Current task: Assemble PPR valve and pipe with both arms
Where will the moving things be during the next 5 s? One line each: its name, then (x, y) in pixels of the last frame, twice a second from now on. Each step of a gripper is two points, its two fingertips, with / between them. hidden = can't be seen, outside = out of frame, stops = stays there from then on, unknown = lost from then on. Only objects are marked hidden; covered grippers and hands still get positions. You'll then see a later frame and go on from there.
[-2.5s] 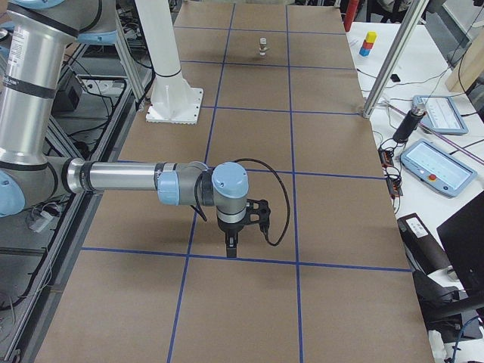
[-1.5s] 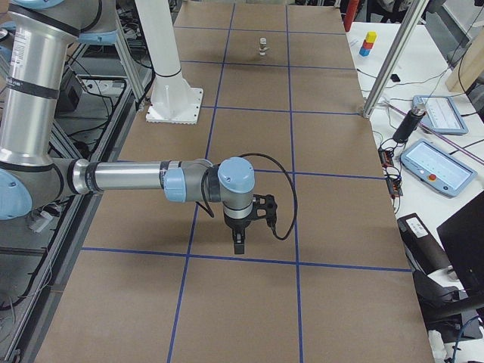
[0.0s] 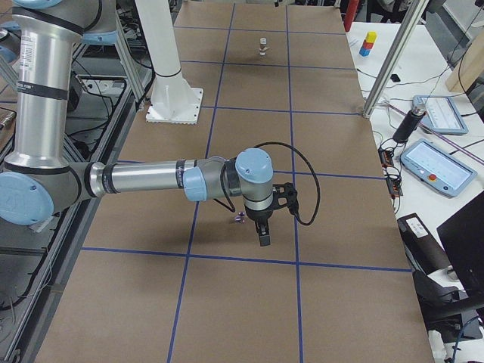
white PPR valve: (263, 46) (263, 46) (263, 46) (263, 46) (263, 46) (263, 46) (270, 50) (268, 66) (267, 81) (269, 91) (272, 101)
robot's left gripper: (279, 7)/(275, 11) (270, 28)/(266, 33) (265, 39)/(261, 45) (263, 42)/(259, 49) (263, 45)/(259, 50) (263, 46)/(261, 49) (268, 49)/(267, 52) (268, 63)/(268, 67) (266, 85)/(268, 90) (271, 98)/(272, 103) (271, 99)/(272, 105)

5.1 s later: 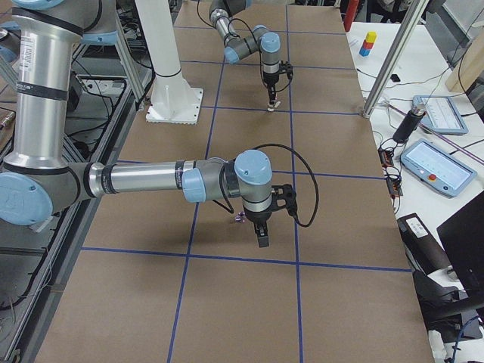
robot's left gripper: (271, 99)/(272, 105) (270, 99)/(271, 106) (269, 95)/(271, 105) (270, 75)/(269, 85) (280, 37)/(275, 47) (288, 1)/(281, 10) outside stops
robot's right gripper: (258, 217)/(263, 243) (258, 218)/(263, 243) (258, 217)/(263, 243) (260, 216)/(265, 241) (262, 210)/(268, 235) (264, 193)/(267, 217) (262, 184)/(264, 206) (253, 193)/(257, 214) (247, 198)/(250, 218) (243, 206)/(246, 225) (242, 208)/(245, 223)

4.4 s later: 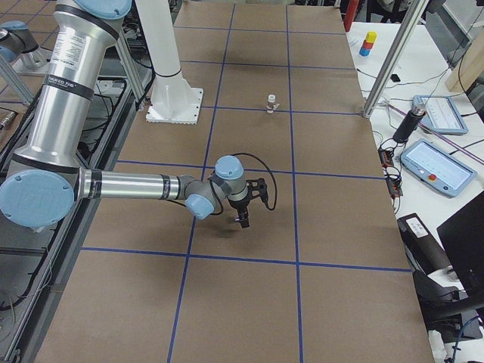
small metal pipe fitting: (240, 218) (240, 218) (241, 215) (246, 205) (263, 173) (271, 145) (273, 121) (274, 97) (275, 87) (273, 89) (272, 91)
robot's right gripper: (244, 205)/(247, 225) (242, 208)/(245, 223) (243, 210)/(244, 216) (249, 201)/(250, 206) (266, 171)/(268, 177) (280, 128)/(281, 133) (282, 97)/(281, 101) (282, 85)/(280, 89) (277, 83)/(274, 86) (275, 88)/(272, 91) (276, 90)/(273, 93)

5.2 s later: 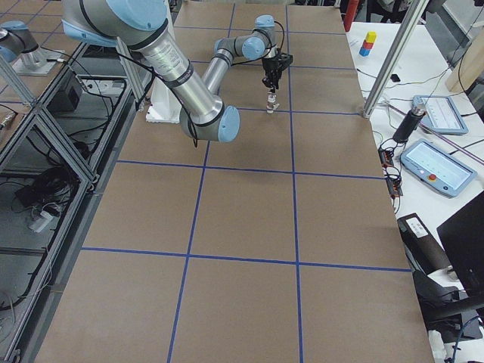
robot's right gripper: (276, 90)/(273, 93) (275, 91)/(272, 94) (275, 91)/(272, 94) (276, 89)/(270, 96) (281, 82)/(273, 92) (297, 89)/(293, 101) (304, 126)/(306, 141) (294, 172)/(300, 191) (263, 216)/(266, 240) (256, 228)/(255, 254) (264, 220)/(262, 245)

